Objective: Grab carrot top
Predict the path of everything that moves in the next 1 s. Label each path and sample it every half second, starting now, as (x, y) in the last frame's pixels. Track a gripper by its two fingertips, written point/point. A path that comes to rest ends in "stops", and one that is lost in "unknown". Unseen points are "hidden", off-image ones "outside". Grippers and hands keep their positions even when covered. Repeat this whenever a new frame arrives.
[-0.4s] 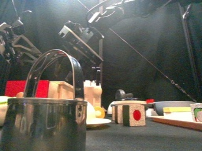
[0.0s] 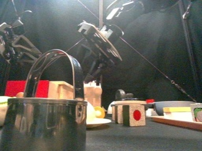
right gripper: (74, 79)/(85, 82) (86, 102)/(101, 105) (89, 109)/(104, 112)

